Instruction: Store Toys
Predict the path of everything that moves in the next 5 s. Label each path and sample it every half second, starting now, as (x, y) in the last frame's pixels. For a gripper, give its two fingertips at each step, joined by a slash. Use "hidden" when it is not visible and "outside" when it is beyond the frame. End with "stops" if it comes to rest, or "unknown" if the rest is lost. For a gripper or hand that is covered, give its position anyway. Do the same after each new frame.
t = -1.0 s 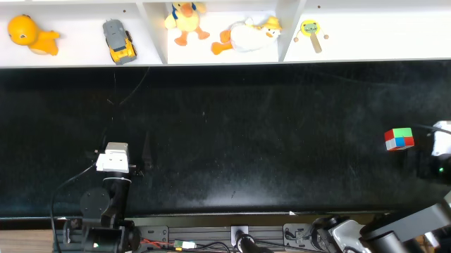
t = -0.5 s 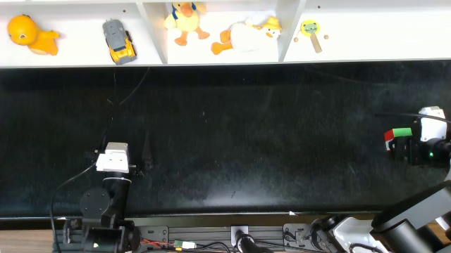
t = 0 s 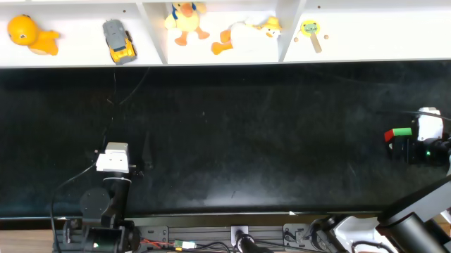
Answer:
multicolored puzzle cube: (399, 139) (399, 139) (399, 139) (402, 122) (406, 105) (406, 80) (400, 60) (396, 46) (392, 40) stops
right gripper: (385, 140)/(420, 138) (385, 138)/(418, 137) (388, 138)/(409, 137) (391, 122)/(413, 120) (395, 105)/(417, 103) (395, 81)/(417, 79) (389, 61)/(411, 58) (384, 47)/(407, 44) (381, 43)/(405, 39) (355, 58)/(384, 52) (324, 77)/(358, 69)

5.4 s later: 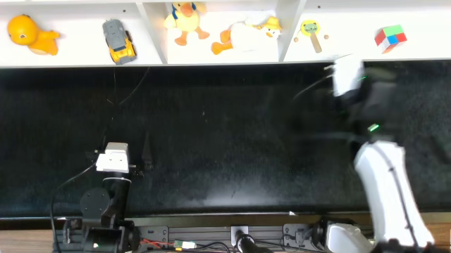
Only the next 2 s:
right gripper: (299, 92)/(337, 83) (294, 117)/(334, 108) (298, 124)/(339, 116) (304, 124)/(345, 120) (309, 124)/(352, 124)

